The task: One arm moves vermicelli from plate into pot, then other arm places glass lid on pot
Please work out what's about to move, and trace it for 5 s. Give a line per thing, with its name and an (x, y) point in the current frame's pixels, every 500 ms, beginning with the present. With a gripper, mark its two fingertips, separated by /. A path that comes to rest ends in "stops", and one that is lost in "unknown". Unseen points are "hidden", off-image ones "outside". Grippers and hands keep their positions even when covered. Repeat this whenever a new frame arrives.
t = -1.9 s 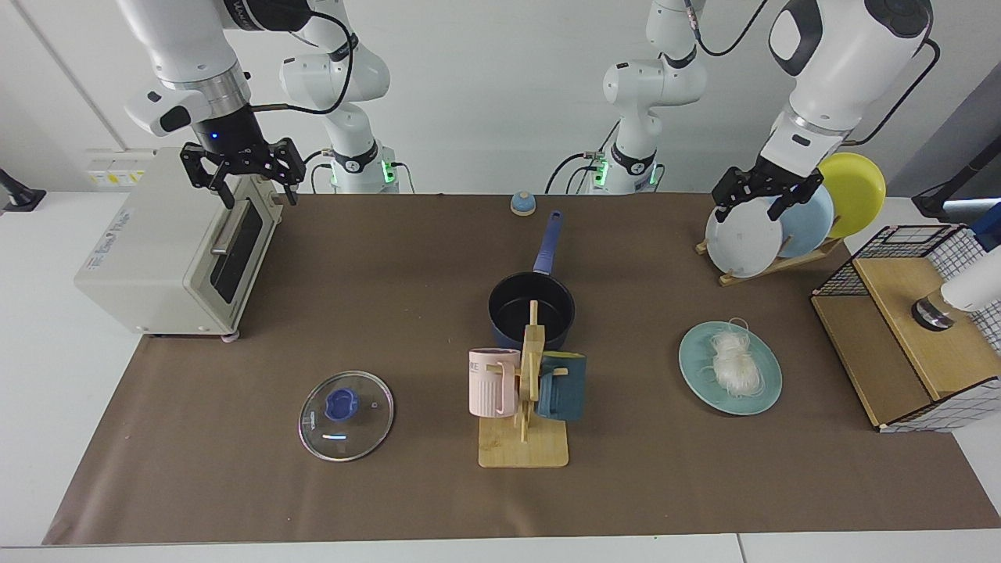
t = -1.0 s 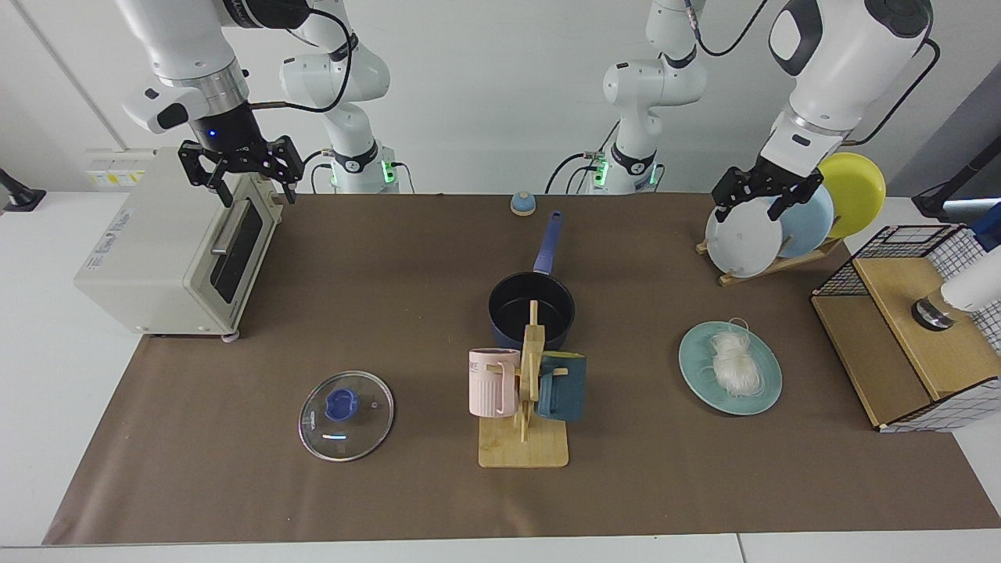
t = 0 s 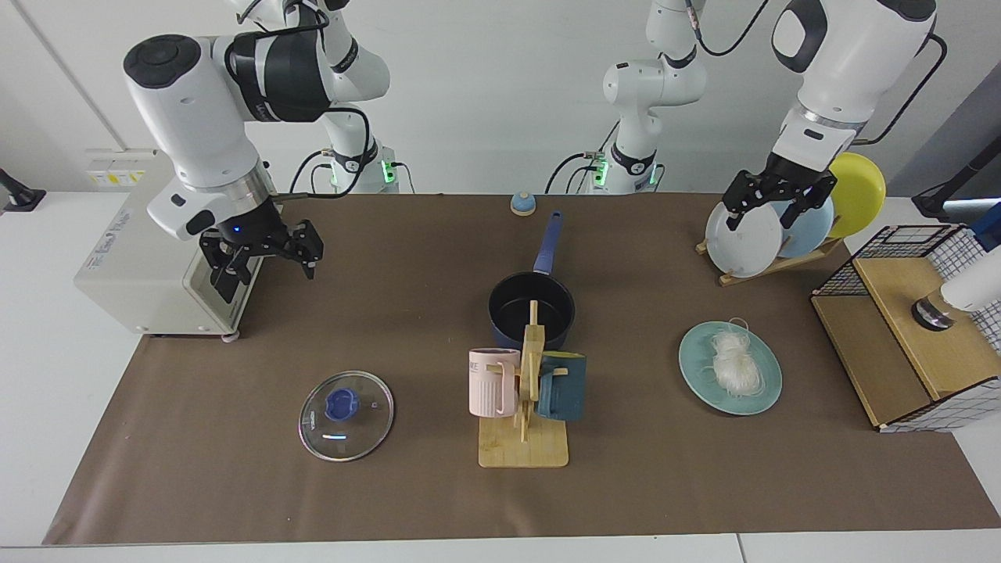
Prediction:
glass lid with blue knob: (346, 416) (346, 416) (346, 416) (346, 416) (346, 416) (346, 416) (343, 414) (337, 389) (332, 341) (332, 314) (341, 306)
white vermicelli bundle: (735, 361) (735, 361) (735, 361) (735, 361) (736, 362) (735, 359) (703, 328) (613, 285) (539, 286) (527, 304) (522, 305)
robot's left gripper: (733, 227)/(783, 225) (753, 298)/(802, 294) (748, 347)/(793, 341) (718, 375)/(761, 371) (713, 380)/(755, 375) (724, 385)/(748, 383) (706, 346)/(728, 343) (585, 289)/(607, 286) (522, 293)/(542, 292) (511, 315)/(530, 314) (508, 317)/(531, 316)
robot's right gripper: (250, 280)/(308, 275) (270, 340)/(326, 334) (297, 388)/(349, 381) (314, 408)/(364, 401) (315, 416)/(364, 409) (319, 414)/(367, 407) (330, 415)/(356, 411) (328, 388)/(352, 385) (318, 335)/(342, 332) (324, 309)/(347, 306) (329, 307)/(352, 303)

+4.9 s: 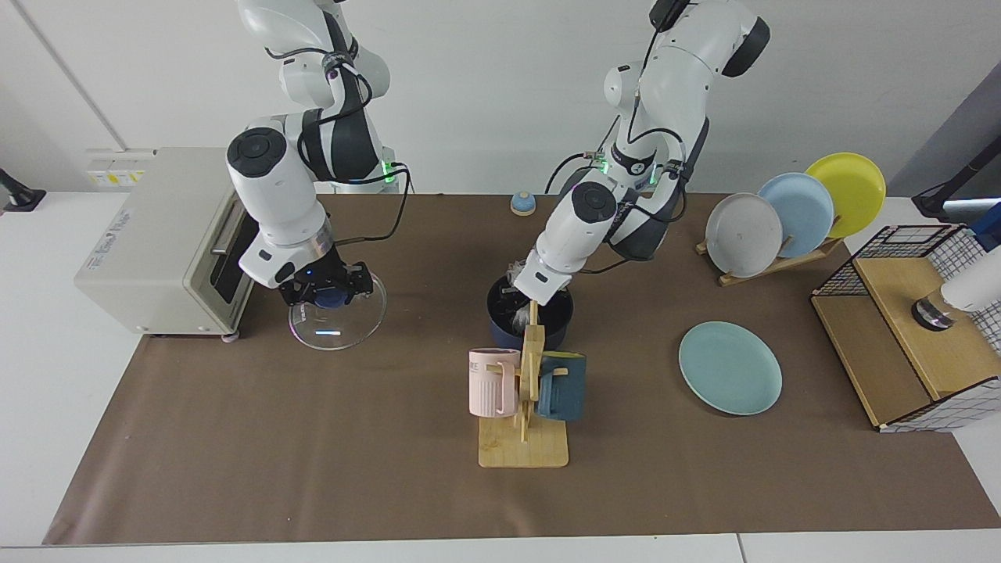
glass lid with blue knob: (336, 308) (360, 299) (413, 284) (486, 276) (527, 302) stops
robot's left gripper: (510, 316)/(528, 315) (512, 314)/(552, 311) (581, 298)/(625, 292) (686, 299)/(734, 294) (720, 278)/(767, 277) (714, 270)/(760, 270) (720, 248)/(769, 248) (727, 214)/(777, 215) stops
robot's right gripper: (329, 307)/(351, 304) (330, 306)/(353, 302) (408, 277)/(430, 276) (480, 272)/(500, 276) (515, 297)/(535, 302) (517, 304)/(537, 309) (519, 305)/(539, 310) (519, 305)/(539, 310) (518, 305)/(538, 310) (510, 303)/(541, 311) (511, 272)/(556, 283)

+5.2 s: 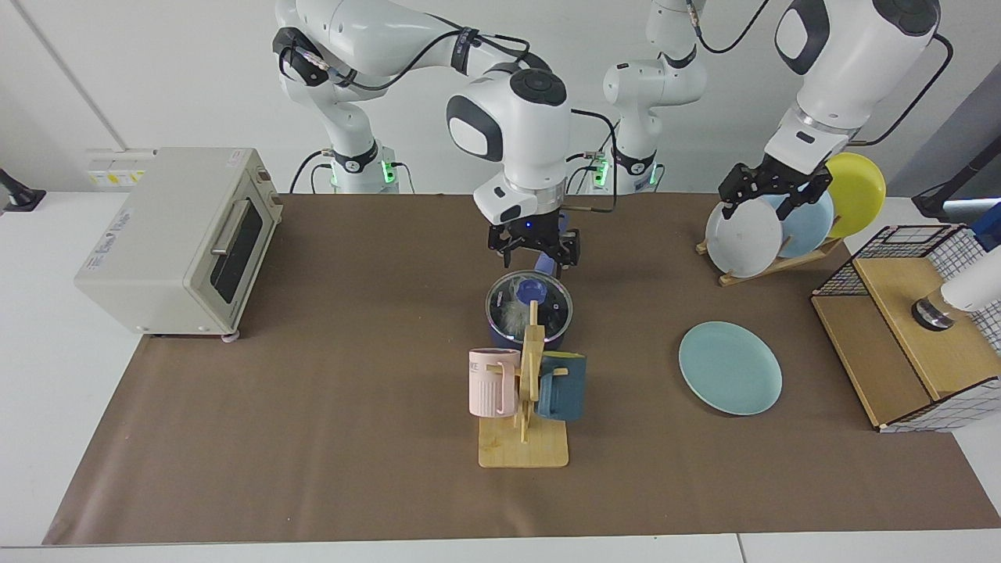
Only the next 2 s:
robot's right gripper: (509, 266)/(556, 276) (430, 263)/(483, 267) (281, 279)/(337, 278) (218, 232)/(276, 233) (208, 191)/(264, 192)

